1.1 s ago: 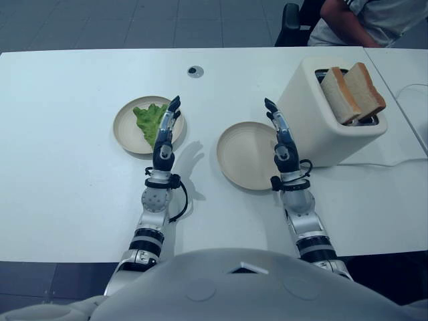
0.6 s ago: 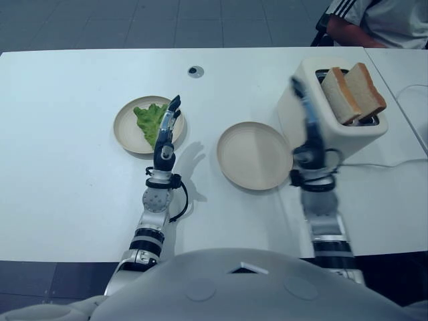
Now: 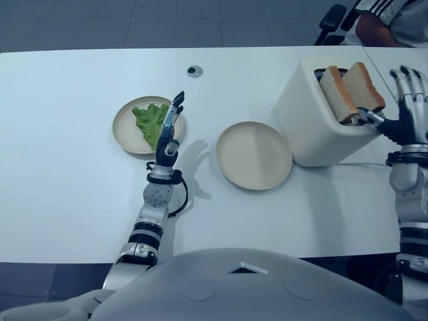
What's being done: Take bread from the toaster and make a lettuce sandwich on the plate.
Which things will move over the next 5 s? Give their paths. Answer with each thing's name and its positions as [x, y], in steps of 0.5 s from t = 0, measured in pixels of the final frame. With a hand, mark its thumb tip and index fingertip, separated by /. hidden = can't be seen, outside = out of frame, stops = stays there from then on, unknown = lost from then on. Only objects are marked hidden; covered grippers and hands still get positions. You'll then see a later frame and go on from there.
white bread slice: [360, 94] [376, 84] [273, 135] [235, 165] [220, 175] [223, 180] stops
white bread slice: [338, 98] [343, 98] [343, 98] [343, 98] [343, 98] [343, 98] [342, 98] [341, 98] [308, 120] [266, 148] [224, 177]
green lettuce leaf: [153, 123] [153, 123] [153, 123] [153, 123] [153, 121] [166, 128] [196, 150] [226, 173] [232, 177] stops
round beige plate: [254, 156] [254, 156] [254, 156] [238, 168] [224, 183] stops
left robot hand: [174, 142]/[183, 92] [171, 146]/[179, 93] [162, 148]/[167, 92] [159, 143]/[152, 96] [161, 139]/[155, 106] [163, 147]/[169, 113] [187, 176]/[198, 138] [211, 205]/[228, 163] [215, 219]/[233, 174] [215, 228]/[233, 181] [214, 237]/[232, 189]
right robot hand: [358, 110]/[392, 71] [385, 91]/[402, 79] [282, 133]/[289, 120] [253, 164]/[250, 139] [247, 170]/[237, 125] [266, 160]/[264, 113] [309, 138]/[322, 93] [351, 115]/[381, 72] [324, 126]/[349, 92] [280, 145]/[294, 121] [235, 164]/[239, 150]

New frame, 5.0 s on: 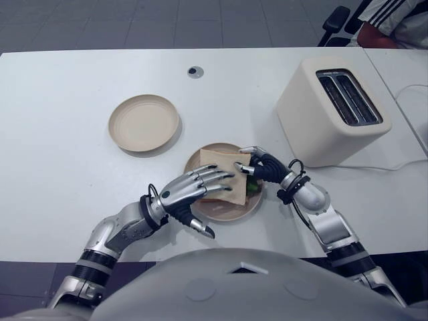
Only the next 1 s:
white bread slice: [223, 180] [222, 167] [221, 165]
white bread slice: [224, 177] [220, 160] [218, 157]
green lettuce leaf: [233, 177] [230, 163] [228, 159]
round beige plate: [224, 183] [221, 168] [221, 165]
left robot hand: [214, 237]/[232, 189] [223, 195]/[234, 153] [217, 219]/[226, 198]
right robot hand: [235, 164]/[239, 150] [254, 156]/[251, 113] [241, 206]/[233, 183]

